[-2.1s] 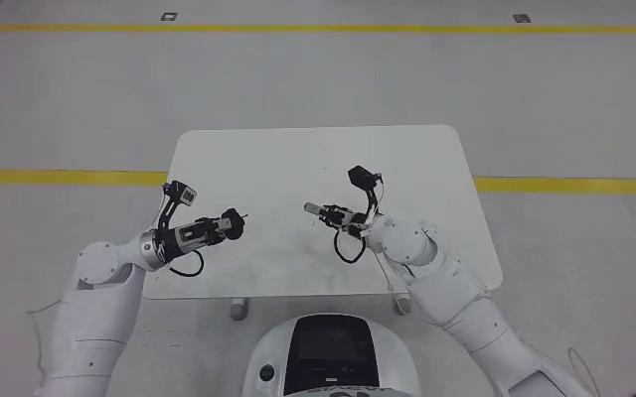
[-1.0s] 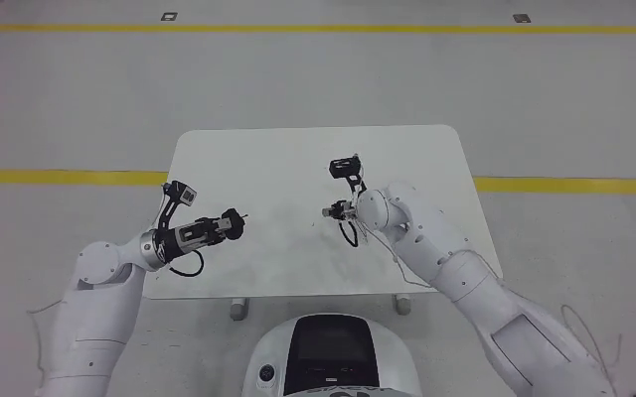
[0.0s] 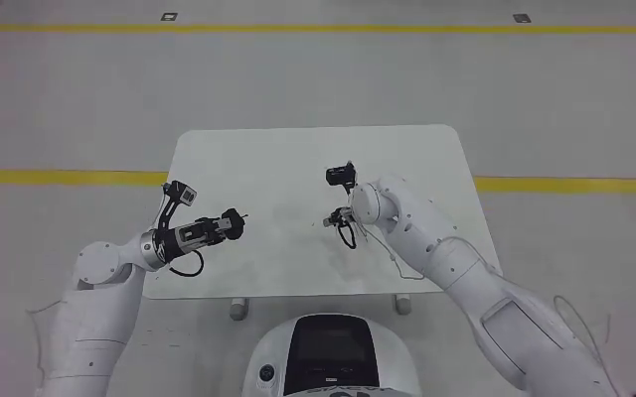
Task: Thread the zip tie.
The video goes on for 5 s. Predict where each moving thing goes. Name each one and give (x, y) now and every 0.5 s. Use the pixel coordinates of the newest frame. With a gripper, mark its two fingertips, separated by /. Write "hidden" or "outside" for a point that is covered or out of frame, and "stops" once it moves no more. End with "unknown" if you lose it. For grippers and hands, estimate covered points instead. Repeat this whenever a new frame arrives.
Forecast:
black zip tie: (357, 227) (357, 227) (357, 227) (357, 227) (357, 227) (357, 227) (352, 225) (348, 222) (339, 213) (323, 194) (316, 187)
robot's right gripper: (321, 223)/(368, 213) (337, 219)/(358, 215) (348, 222)/(351, 222) (345, 224)/(355, 222) (347, 225)/(356, 223) (352, 225)/(352, 225) (348, 221)/(349, 221) (346, 222)/(346, 222) (342, 218)/(342, 218) (322, 190)/(322, 190) (309, 191)/(309, 191)

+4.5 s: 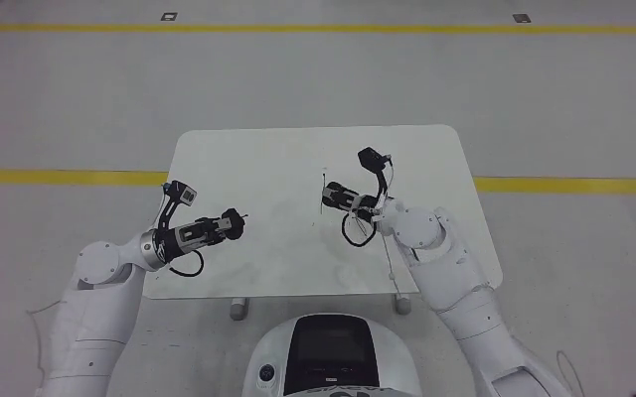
black zip tie: (323, 194) (316, 187) (308, 180) (301, 182) (295, 184) (288, 187) (277, 197) stops
small thin needle with an eye: (243, 216) (250, 217) (256, 217) (260, 215) (264, 213) (267, 210) stops
robot's left gripper: (243, 220)/(242, 220) (243, 220)/(242, 220) (256, 220)/(256, 220) (260, 218)/(260, 218) (264, 215)/(264, 214) (267, 213)/(267, 213) stops
robot's right gripper: (322, 190)/(322, 190) (309, 191)/(309, 191) (308, 177)/(309, 177) (297, 182)/(298, 182) (291, 182)/(291, 182) (289, 184)/(289, 184) (278, 193)/(278, 193) stops

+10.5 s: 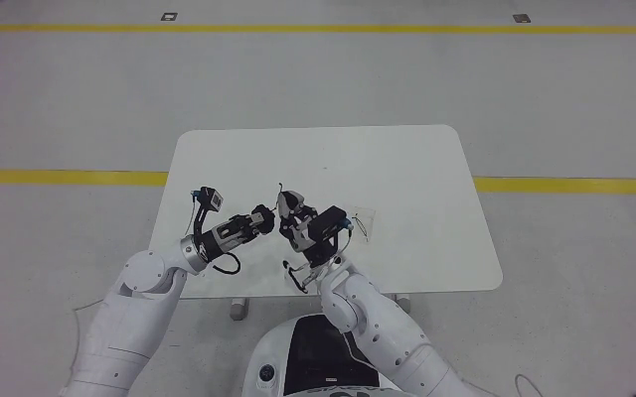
black zip tie: (278, 197) (279, 197) (279, 198) (278, 201) (278, 202) (278, 202) (279, 204) (275, 204) (271, 204) (267, 193) (257, 185)
small thin needle with an eye: (271, 210) (271, 210) (271, 210) (271, 210) (272, 210) (274, 209) (275, 210) (273, 207) (270, 203) (267, 198) (259, 196)
robot's left gripper: (272, 213)/(272, 213) (272, 213)/(272, 213) (272, 213)/(272, 213) (272, 213)/(272, 213) (272, 213)/(272, 213) (274, 212)/(274, 212) (274, 212)/(274, 212) (275, 212)/(275, 212) (270, 207)/(270, 206) (267, 201)/(267, 201) (259, 198)/(258, 198)
robot's right gripper: (279, 192)/(280, 192) (280, 192)/(281, 192) (281, 194)/(281, 194) (279, 198)/(279, 197) (279, 197)/(279, 197) (279, 199)/(280, 199) (281, 200)/(281, 200) (282, 201)/(282, 200) (272, 216)/(310, 192) (270, 226)/(324, 187) (270, 222)/(322, 180)

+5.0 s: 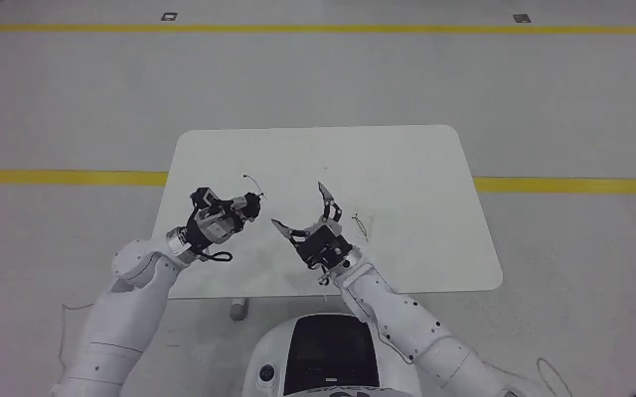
black zip tie: (257, 185) (249, 178) (241, 172) (244, 174) (247, 176) (247, 177) (247, 178) (252, 183) (257, 185) (261, 186) (265, 187)
small thin needle with an eye: (259, 196) (253, 190) (246, 184) (249, 185) stops
robot's left gripper: (259, 198)/(258, 198) (243, 186)/(242, 185) (245, 186)/(245, 185) (251, 189)/(250, 189) stops
robot's right gripper: (270, 222)/(322, 180) (267, 224)/(315, 180) (266, 221)/(315, 177) (262, 208)/(290, 181) (260, 200)/(273, 187) (258, 193)/(264, 187) (261, 190)/(261, 189) (267, 190)/(268, 189) (275, 189)/(275, 189) (278, 189)/(279, 189) (282, 190)/(283, 189)

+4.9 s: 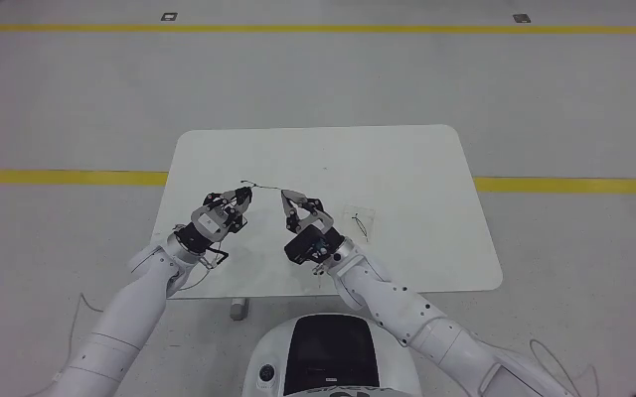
black zip tie: (264, 187) (267, 188) (267, 191) (268, 195) (267, 198) (267, 201) (268, 202) (271, 200) (275, 198) (268, 202) (261, 205)
robot's right gripper: (282, 190)/(282, 189) (284, 191)/(284, 191) (281, 197)/(282, 197) (282, 202)/(282, 202) (280, 206)/(280, 205) (277, 210)/(278, 209) (278, 213)/(278, 212) (283, 209)/(283, 209) (290, 204)/(291, 204) (278, 222)/(306, 191) (282, 232)/(325, 189)

